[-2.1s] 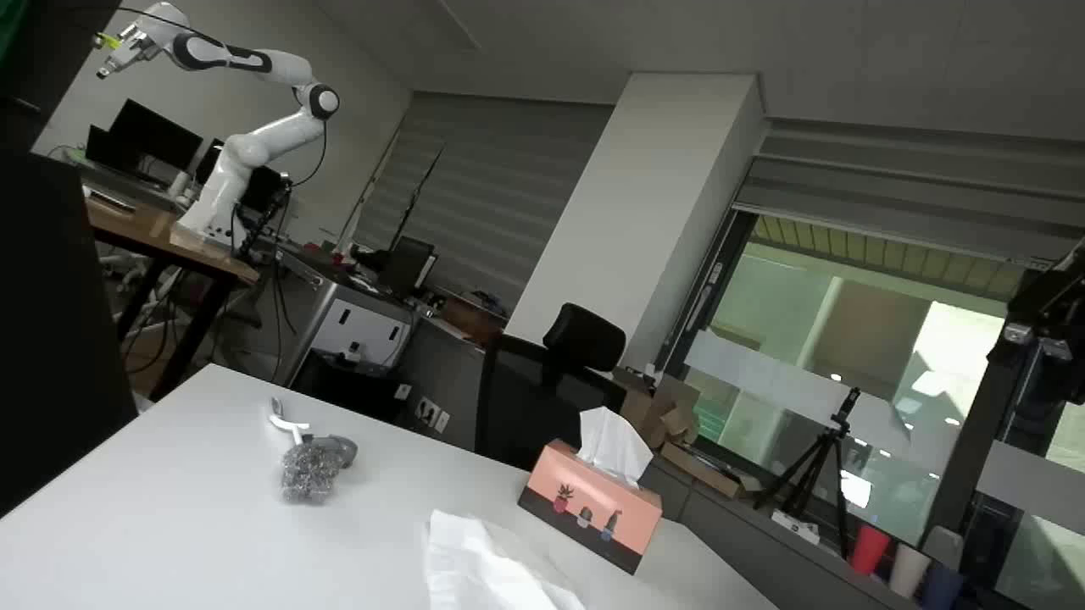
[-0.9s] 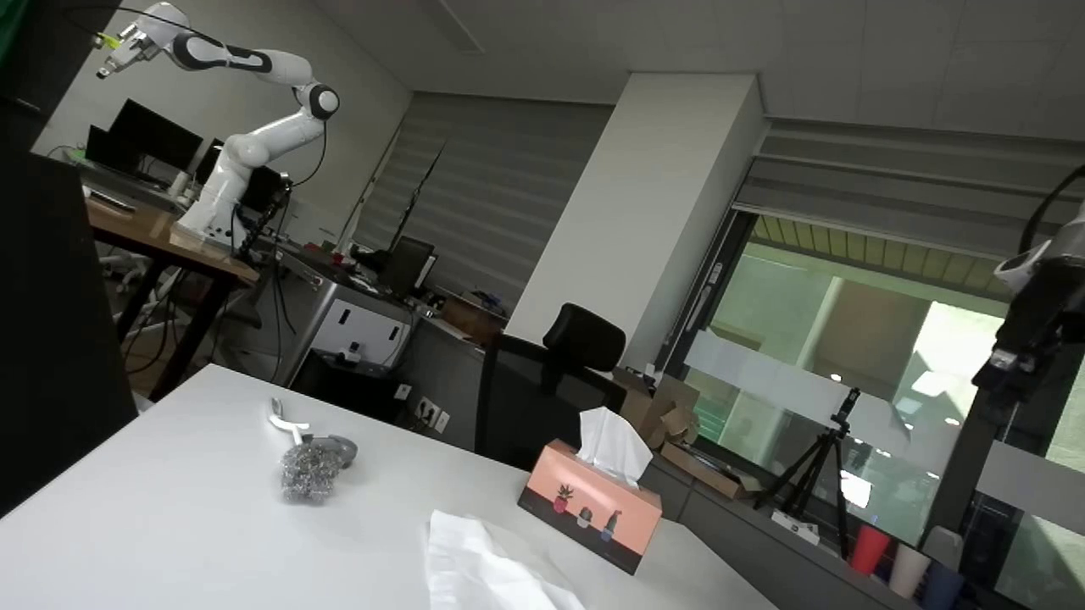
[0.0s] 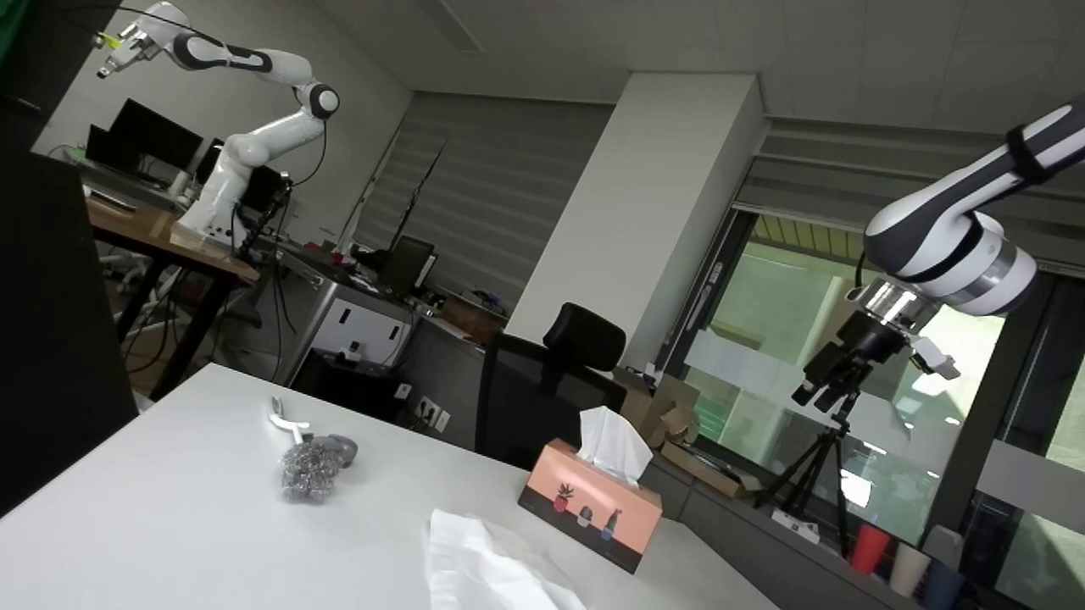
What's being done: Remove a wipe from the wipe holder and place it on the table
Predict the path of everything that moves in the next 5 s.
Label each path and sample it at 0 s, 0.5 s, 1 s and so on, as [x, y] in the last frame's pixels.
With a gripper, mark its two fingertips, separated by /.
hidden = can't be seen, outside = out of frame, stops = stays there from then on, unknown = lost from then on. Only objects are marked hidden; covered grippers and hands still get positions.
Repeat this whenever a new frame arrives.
gripper: [819, 407]/[800, 402] [826, 402]/[807, 397] [826, 403]/[806, 397] [795, 405]/[782, 404] [739, 416]/[731, 421] [694, 415]/[689, 422] [697, 416]/[692, 423] [696, 416]/[691, 423] [671, 418]/[672, 425] [642, 435]/[647, 442] [619, 437]/[623, 444]

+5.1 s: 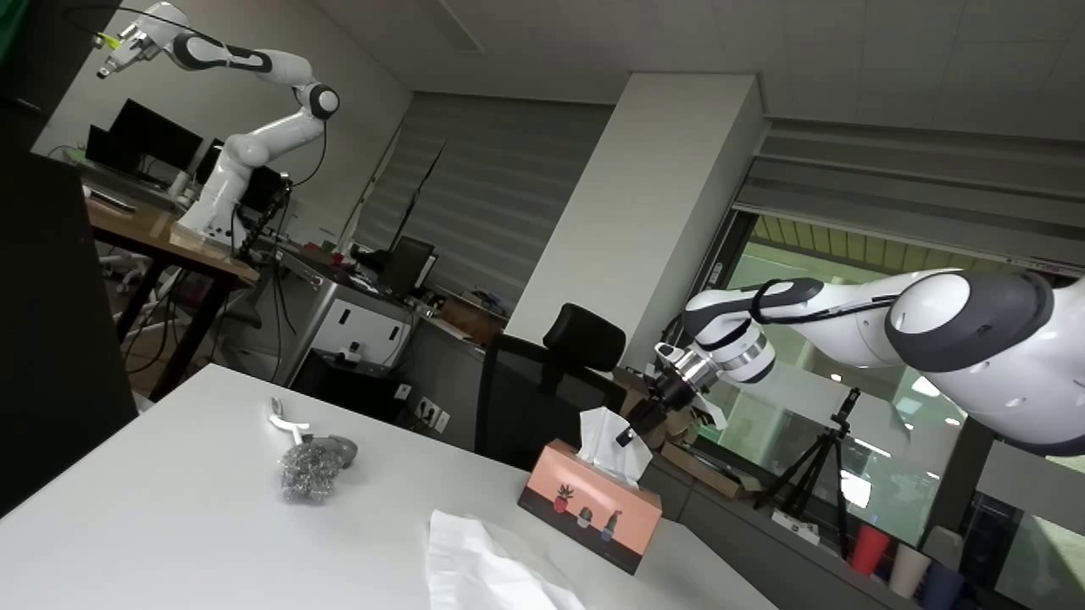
white tissue: [612, 449] [616, 446] [617, 432] [605, 407] [606, 405] [624, 440] [643, 474] [665, 515] [683, 551] [680, 551] [705, 567]
gripper: [617, 439]/[621, 445] [620, 437]/[620, 437] [623, 399]/[623, 400] [623, 343]/[623, 344] [610, 334]/[610, 334] [633, 363]/[633, 363] [652, 402]/[653, 402] [676, 454]/[676, 454] [683, 484]/[683, 483] [683, 483]/[683, 482] [704, 502]/[705, 501]

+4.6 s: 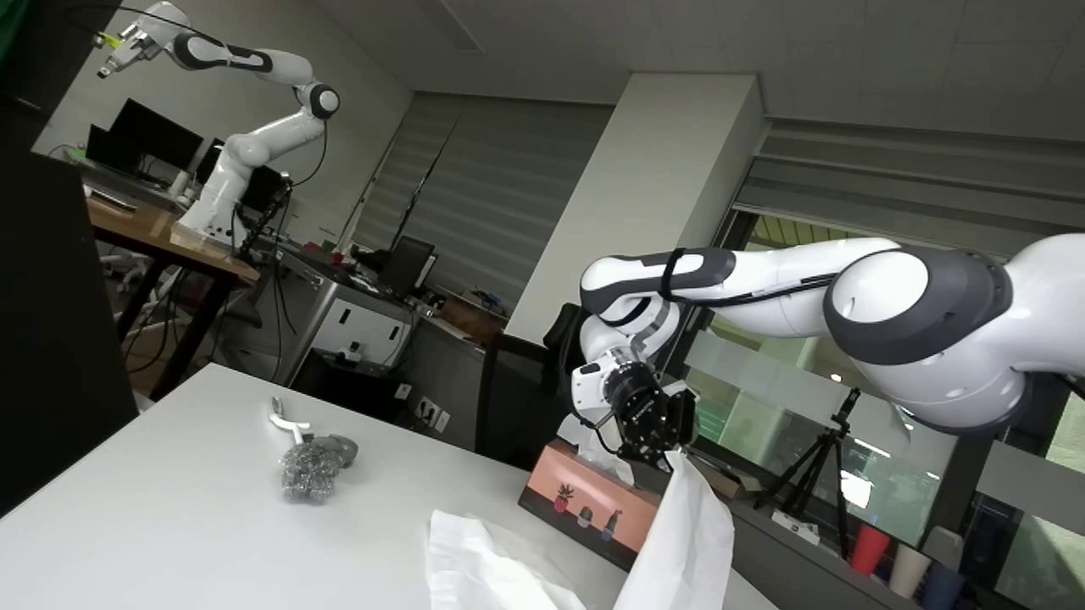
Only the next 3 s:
white tissue: [680, 551] [712, 571] [661, 580] [604, 587] [554, 593] [548, 595] [536, 596]
gripper: [684, 483]/[685, 483] [706, 512]/[706, 511] [651, 579]/[652, 579] [561, 580]/[563, 579] [528, 555]/[547, 557] [540, 528]/[568, 525] [550, 489]/[571, 494]

